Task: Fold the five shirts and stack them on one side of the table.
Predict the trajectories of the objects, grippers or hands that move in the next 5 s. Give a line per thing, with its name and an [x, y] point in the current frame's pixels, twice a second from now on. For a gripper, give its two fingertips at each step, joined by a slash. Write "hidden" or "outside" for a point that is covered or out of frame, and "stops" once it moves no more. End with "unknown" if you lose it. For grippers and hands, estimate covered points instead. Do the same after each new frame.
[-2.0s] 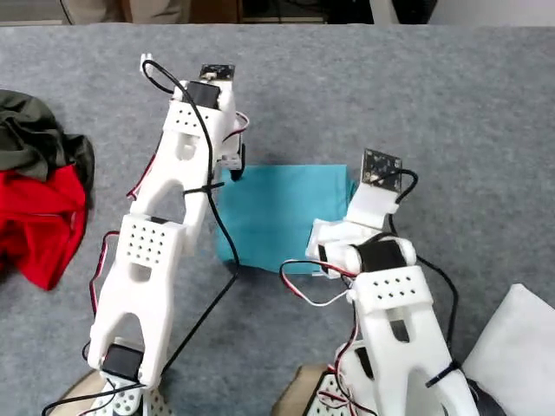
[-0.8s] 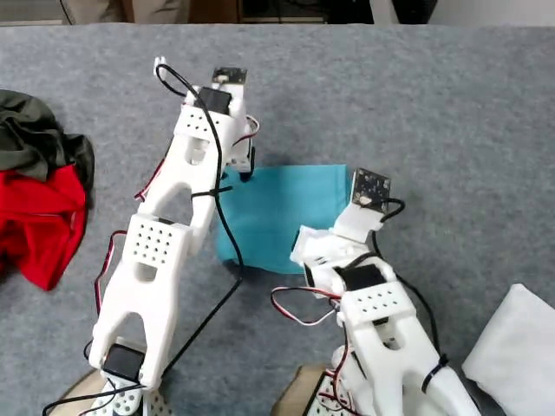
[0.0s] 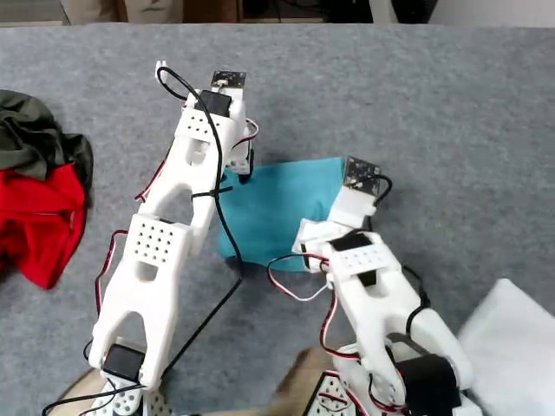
folded teal shirt: [284, 216] [281, 214] [284, 215] [283, 215] [283, 215] [282, 215] [280, 215] [276, 212] [341, 221] [435, 259] [512, 314]
left gripper: [223, 179]/[244, 181] [223, 179]/[244, 181] [223, 179]/[243, 182] [223, 180]/[243, 183] [222, 181]/[242, 185] [222, 181]/[241, 185] [222, 182]/[237, 185] [219, 174]/[225, 175] [162, 154]/[192, 148] [128, 147]/[166, 136] [128, 147]/[166, 136]
right gripper: [317, 239]/[340, 244] [326, 236]/[345, 241] [328, 241]/[348, 246] [314, 241]/[334, 246] [313, 237]/[333, 242] [318, 236]/[331, 240] [323, 235]/[330, 237] [323, 233]/[330, 236] [376, 237]/[383, 240] [461, 274]/[466, 280] [534, 340]/[537, 348]

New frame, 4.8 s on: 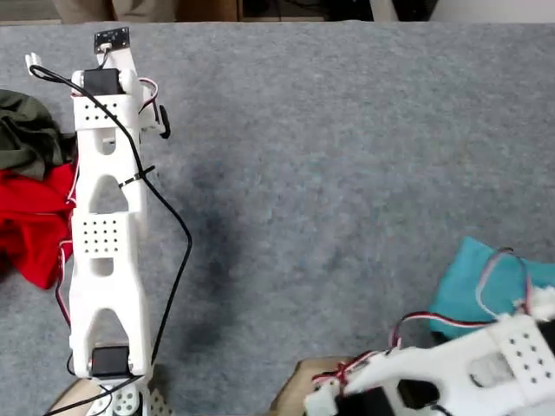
folded teal shirt: [503, 305] [526, 328] [526, 333] stops
dark olive printed shirt: [35, 140] [35, 140] [35, 140] [35, 140] [35, 140] [35, 140] [38, 139] [66, 143] [147, 149] [208, 167] [208, 159]
left gripper: [128, 147]/[166, 136] [128, 147]/[166, 136] [128, 147]/[166, 136] [114, 146]/[151, 134] [0, 182]/[14, 160] [2, 170]/[9, 166] [10, 161]/[17, 157] [70, 132]/[77, 128] [155, 113]/[163, 110] [250, 153]/[258, 151] [113, 136]/[134, 107]
right gripper: [527, 326]/[531, 333] [545, 362]/[546, 370] [544, 361]/[546, 376] [547, 362]/[550, 387] [544, 320]/[552, 341] [512, 274]/[527, 293] [512, 274]/[527, 293] [441, 223]/[464, 234] [391, 175]/[415, 180] [359, 144]/[383, 151] [296, 123]/[318, 130]

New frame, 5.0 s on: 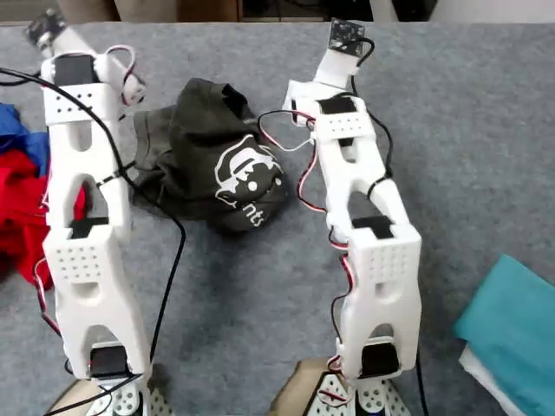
dark olive printed shirt: [208, 159] [208, 159] [209, 158] [213, 156] [218, 155] [236, 147] [236, 148] [230, 150] [216, 156] [208, 158] [202, 159]
left gripper: [113, 136]/[134, 107] [113, 154]/[126, 139] [113, 168]/[120, 164] [113, 168]/[120, 164] [113, 168]/[120, 164] [133, 157]/[146, 148] [169, 144]/[186, 133] [159, 154]/[167, 150] [112, 166]/[120, 162] [91, 156]/[98, 151] [134, 115]/[142, 111]
right gripper: [296, 123]/[318, 130] [293, 131]/[317, 135] [290, 137]/[314, 139] [285, 136]/[302, 138] [280, 135]/[290, 136] [304, 118]/[312, 120] [304, 118]/[312, 120] [303, 118]/[314, 122] [300, 119]/[319, 125] [297, 120]/[320, 126] [296, 121]/[320, 126]

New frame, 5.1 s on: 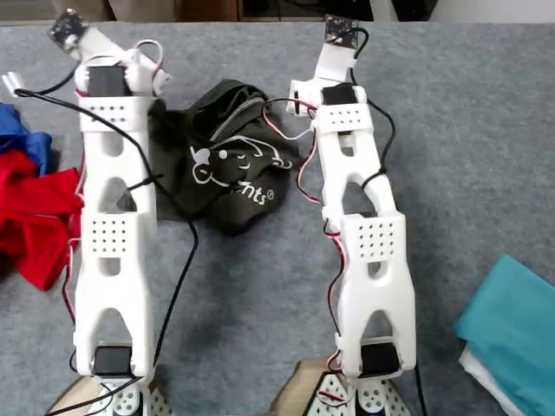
dark olive printed shirt: [200, 159] [199, 159] [199, 159] [199, 159] [209, 154] [251, 134] [258, 130] [265, 127] [269, 126] [271, 124] [277, 122]
red shirt: [36, 223] [36, 223] [36, 223] [32, 218] [31, 218] [34, 217] [42, 213] stops
left gripper: [149, 105]/[157, 101] [152, 108]/[188, 72] [19, 180]/[42, 171] [0, 186]/[8, 180] [0, 186]/[8, 180] [32, 183]/[43, 177] [146, 164]/[169, 155] [200, 162]/[220, 150] [216, 165]/[231, 153] [223, 160]/[236, 150] [229, 158]/[241, 149]
right gripper: [296, 121]/[320, 127] [296, 122]/[320, 127] [283, 129]/[307, 131] [216, 157]/[235, 148] [226, 174]/[234, 169] [295, 141]/[303, 138] [305, 144]/[313, 141] [309, 143]/[317, 140] [311, 143]/[319, 139] [313, 142]/[321, 139] [318, 141]/[326, 138]

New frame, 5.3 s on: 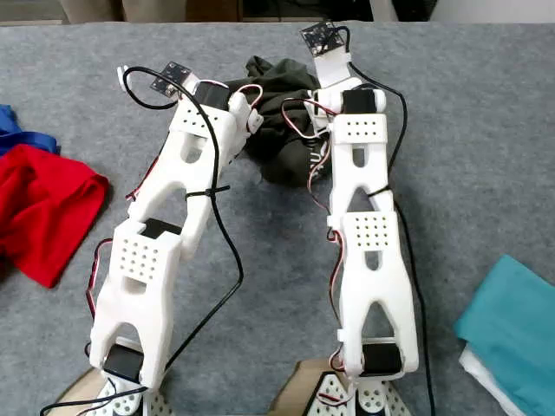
dark olive printed shirt: [281, 120] [286, 120] [284, 120] [277, 121] [279, 121] [260, 126] [232, 141] [202, 167] [183, 179] [180, 189] [182, 191]
left gripper: [233, 158]/[245, 150] [243, 146]/[261, 140] [251, 155]/[269, 153] [257, 163]/[265, 159] [238, 143]/[245, 139] [151, 119]/[158, 114] [89, 141]/[97, 137] [50, 207]/[59, 204] [15, 222]/[23, 218] [12, 226]/[20, 221] [22, 236]/[31, 231]
right gripper: [322, 140]/[330, 137] [325, 142]/[333, 139] [325, 142]/[333, 139] [325, 142]/[333, 139] [325, 142]/[333, 139] [326, 136]/[337, 132] [323, 125]/[347, 116] [271, 181]/[292, 168] [275, 206]/[297, 192] [301, 224]/[326, 208] [290, 194]/[314, 180]

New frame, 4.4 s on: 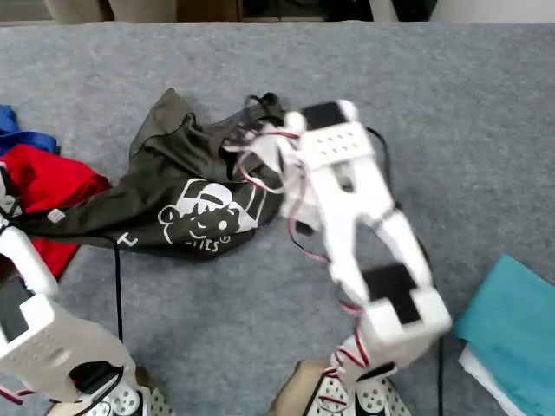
dark olive printed shirt: [179, 189] [181, 191] [183, 193] [198, 189] [241, 191] [273, 209] [277, 222] [282, 236] [284, 241] stops
left gripper: [10, 224]/[18, 219] [20, 234]/[29, 229] [31, 242]/[40, 237] [55, 239]/[64, 234] [90, 227]/[99, 223] [112, 221]/[121, 217] [113, 217]/[122, 212] [115, 213]/[123, 208] stops
right gripper: [304, 231]/[329, 213] [292, 200]/[317, 185] [280, 174]/[301, 164] [295, 168]/[304, 164] [356, 187]/[364, 186] [389, 219]/[399, 217] [367, 202]/[382, 198] [345, 184]/[366, 178] [311, 169]/[335, 162] [294, 168]/[316, 163] [295, 171]/[314, 167]

